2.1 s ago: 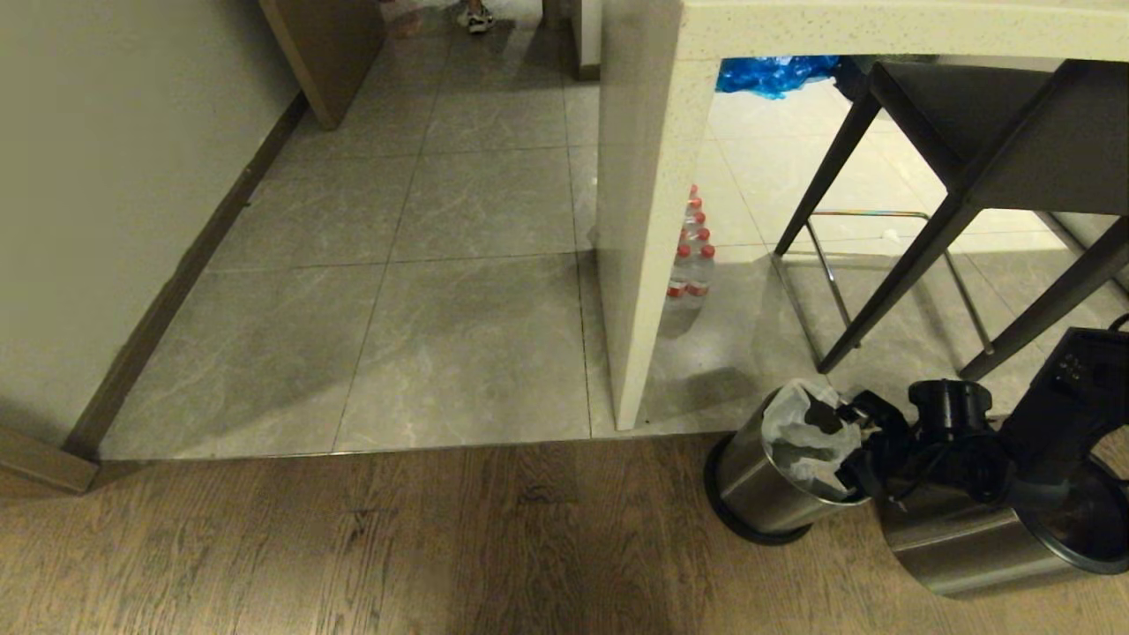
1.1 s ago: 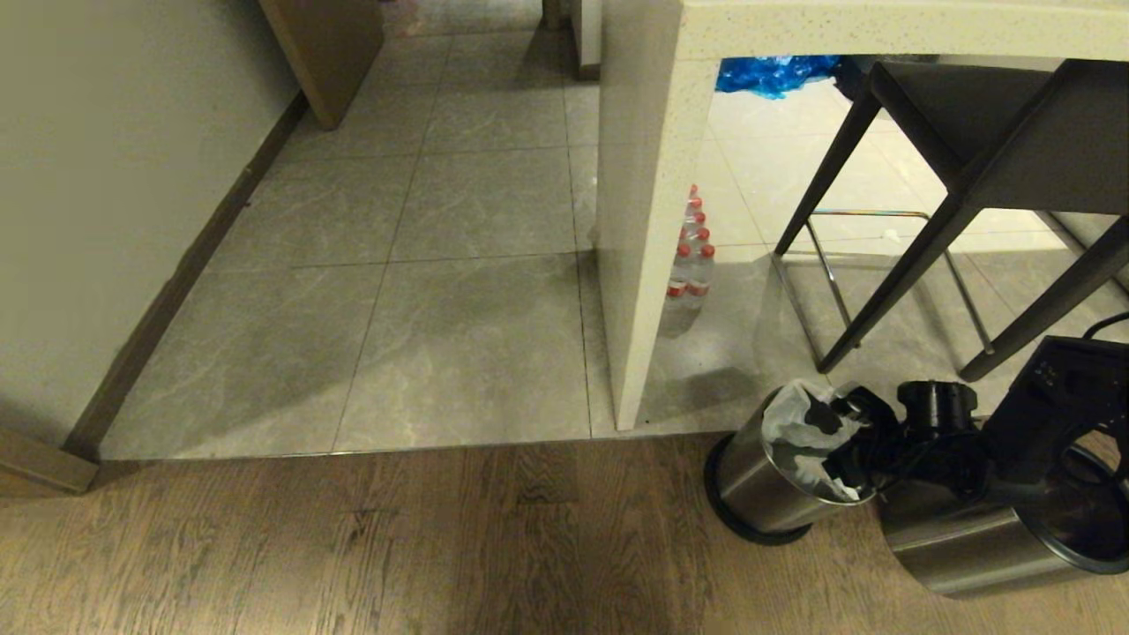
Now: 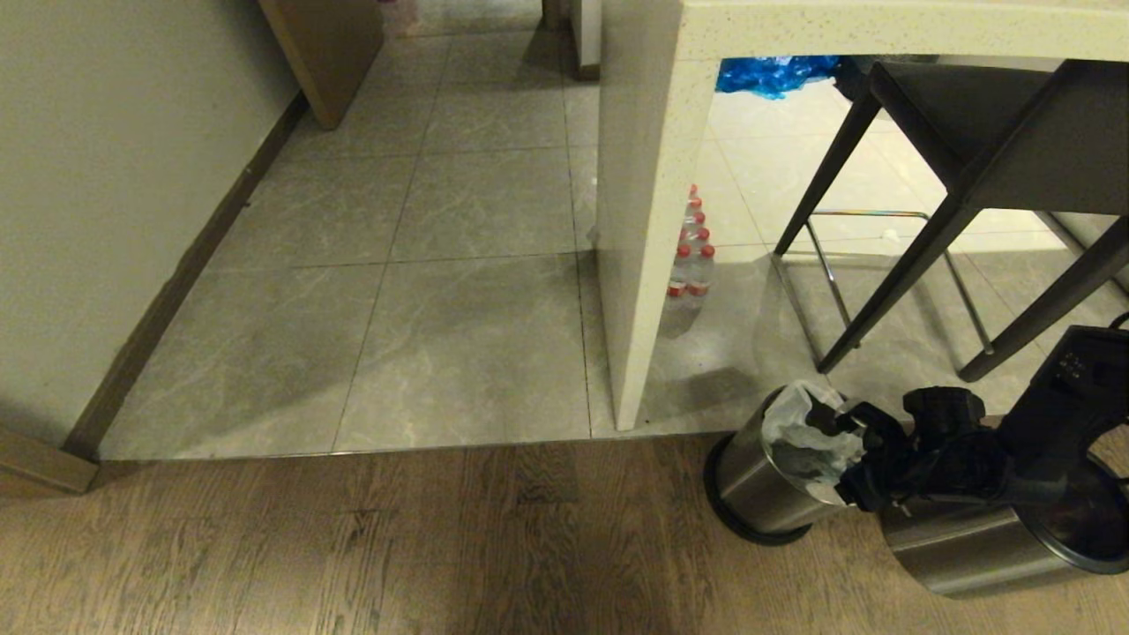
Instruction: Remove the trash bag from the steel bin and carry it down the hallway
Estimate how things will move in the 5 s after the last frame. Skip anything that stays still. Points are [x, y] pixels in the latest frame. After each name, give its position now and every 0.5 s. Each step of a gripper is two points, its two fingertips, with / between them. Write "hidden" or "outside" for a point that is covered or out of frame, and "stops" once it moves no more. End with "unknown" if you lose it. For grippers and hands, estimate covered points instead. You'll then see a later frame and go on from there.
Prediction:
robot's right gripper: [811, 494]/[852, 460] [827, 495]/[870, 459] [841, 508]/[884, 467] [842, 509]/[883, 467] [839, 498]/[880, 456] [829, 493]/[870, 452] [819, 483]/[860, 444] [810, 473]/[852, 438] [809, 467]/[839, 441] [824, 450]/[825, 449] [838, 435]/[840, 435]

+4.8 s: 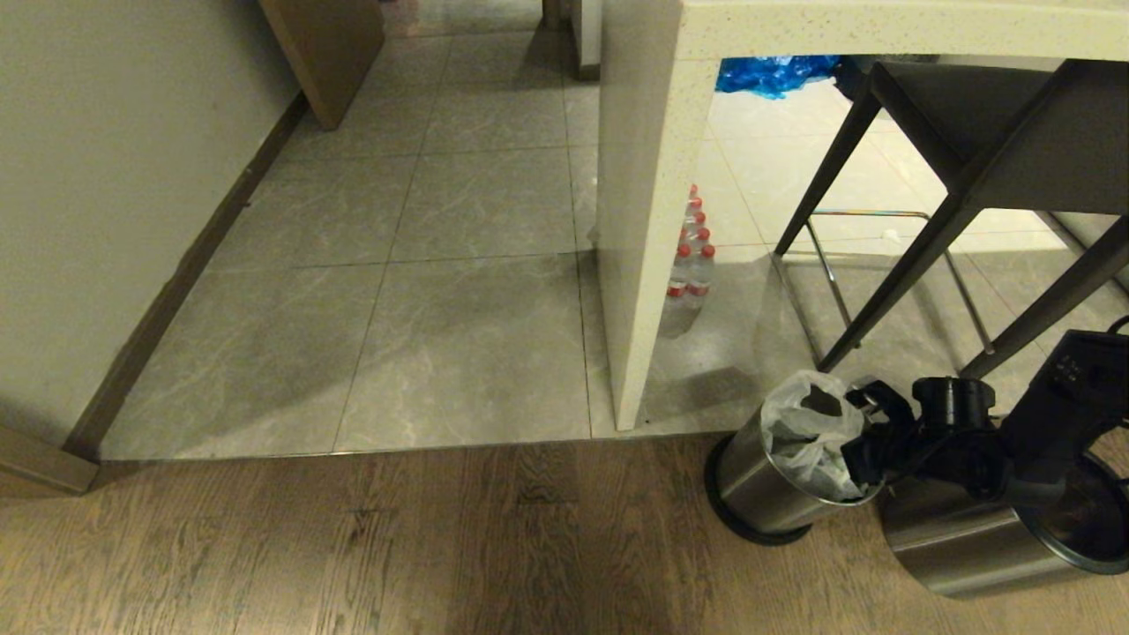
white plastic trash bag: [808, 444] [828, 422] [858, 398] [898, 391] [949, 466] [1001, 541] [1029, 594] [1020, 616] [992, 606] [992, 604] [1002, 606]
robot's right gripper: [830, 444]/[831, 443] [855, 412]/[857, 412] [890, 367]/[892, 367] [954, 355]/[957, 355] [1077, 435]/[1081, 435] outside outside outside outside stops

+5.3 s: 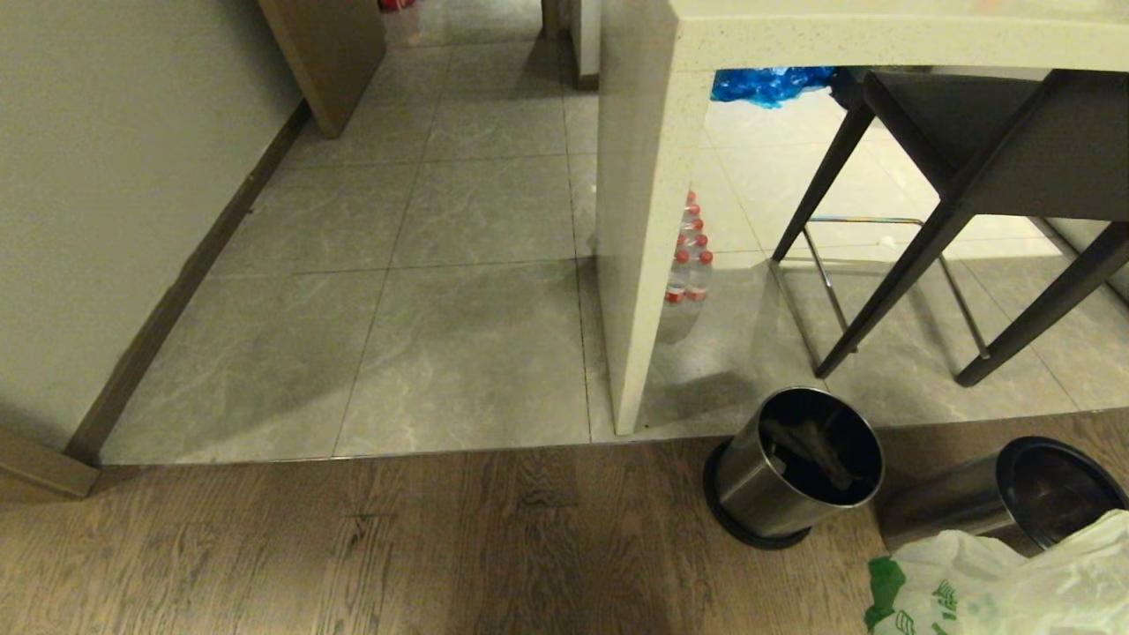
white plastic trash bag: [1009, 607] [1009, 611] [1009, 616] [1010, 621] [1012, 628] stops

